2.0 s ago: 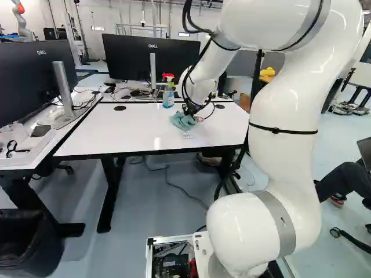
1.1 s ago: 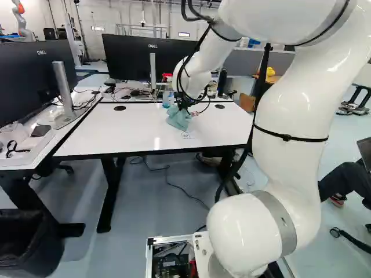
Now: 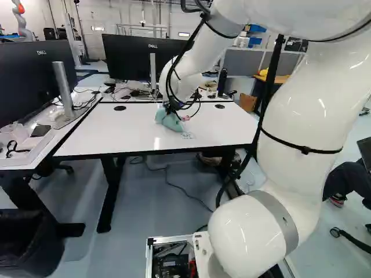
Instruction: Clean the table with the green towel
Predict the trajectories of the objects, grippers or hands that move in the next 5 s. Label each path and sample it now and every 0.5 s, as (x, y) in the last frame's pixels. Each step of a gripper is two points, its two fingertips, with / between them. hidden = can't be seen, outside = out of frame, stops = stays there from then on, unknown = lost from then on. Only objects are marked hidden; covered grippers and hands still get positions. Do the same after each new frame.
green towel: (169, 119) (168, 119) (166, 120) (165, 121) (167, 123) (170, 124) (175, 125) (180, 126) (183, 126) (184, 128) (185, 131)
robot's right gripper: (168, 114)/(170, 114) (168, 114)/(170, 114) (167, 110)/(169, 110) (166, 112)/(169, 112) (167, 115)/(170, 115) (171, 116)/(174, 115) (177, 116)/(180, 116) (184, 117)/(186, 117) (187, 117)/(189, 117) (187, 120)/(189, 119) (187, 123)/(190, 123)

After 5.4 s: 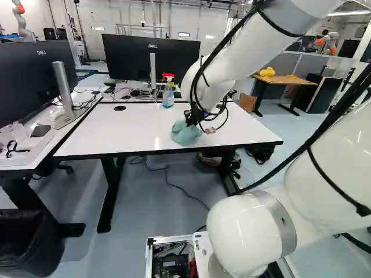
green towel: (186, 133) (187, 135) (187, 137) (188, 139) (188, 139) (189, 139) (189, 138) (190, 135) (185, 135) (183, 138) (188, 141)
robot's right gripper: (188, 126)/(190, 126) (189, 130)/(191, 130) (189, 134)/(192, 133) (190, 137)/(192, 136) (190, 138)/(192, 138) (190, 140)/(192, 140) (191, 137)/(194, 137) (193, 132)/(195, 132) (186, 130)/(188, 130) (185, 135)/(187, 134) (191, 139)/(193, 139)

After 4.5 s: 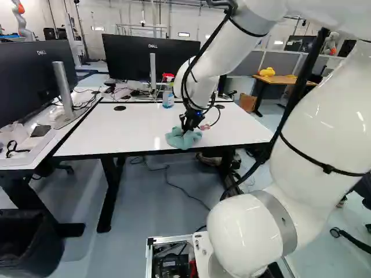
green towel: (183, 138) (188, 141) (196, 142) (198, 140) (197, 137) (192, 134) (188, 137) (188, 142) (183, 139) (177, 137) (171, 137)
robot's right gripper: (185, 135)/(187, 134) (191, 139)/(193, 139) (200, 138)/(202, 138) (204, 134)/(207, 134) (200, 129)/(202, 129) (191, 128)/(194, 128) (186, 131)/(188, 131) (185, 135)/(188, 135) (184, 132)/(186, 132) (174, 129)/(177, 128) (168, 129)/(170, 128)

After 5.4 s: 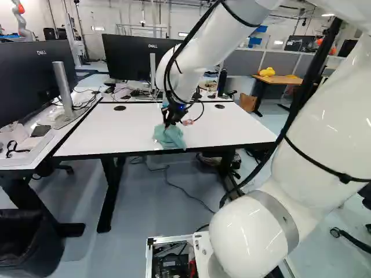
green towel: (169, 137) (166, 137) (165, 137) (169, 132) (175, 130) (183, 130) (186, 131) (186, 133) stops
robot's right gripper: (166, 129)/(169, 129) (164, 129)/(167, 129) (164, 129)/(166, 129) (167, 123)/(170, 123) (176, 121)/(179, 121) (186, 121)/(188, 121) (187, 122)/(190, 123) (187, 128)/(189, 129) (187, 130)/(189, 130) stops

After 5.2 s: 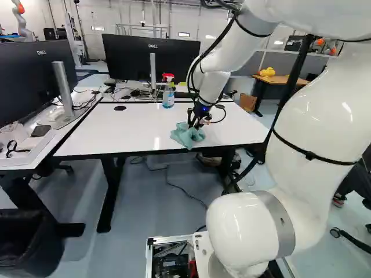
robot's right gripper: (190, 132)/(192, 133) (193, 129)/(195, 130) (186, 126)/(188, 127) (181, 130)/(183, 130) (183, 135)/(186, 135) (192, 134)/(194, 135) (194, 130)/(196, 130) (187, 126)/(189, 127) (181, 129)/(183, 129) (184, 134)/(186, 134) (187, 134)/(189, 135)

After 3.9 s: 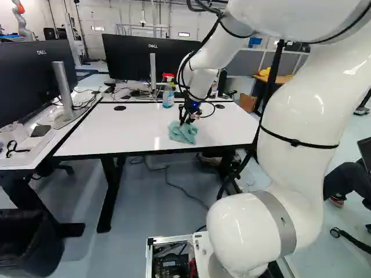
green towel: (183, 133) (183, 135) (183, 137) (182, 138) (174, 135) (164, 134) (157, 134) (156, 134) (158, 132) (166, 129) (175, 128)
robot's right gripper: (182, 128)/(184, 128) (183, 133)/(185, 133) (187, 135)/(189, 136) (183, 128)/(185, 129) (173, 127)/(175, 127) (163, 127)/(166, 127) (154, 127)/(157, 127) (154, 127)/(157, 127) (158, 123)/(160, 123) (167, 120)/(170, 120) (177, 119)/(179, 119)

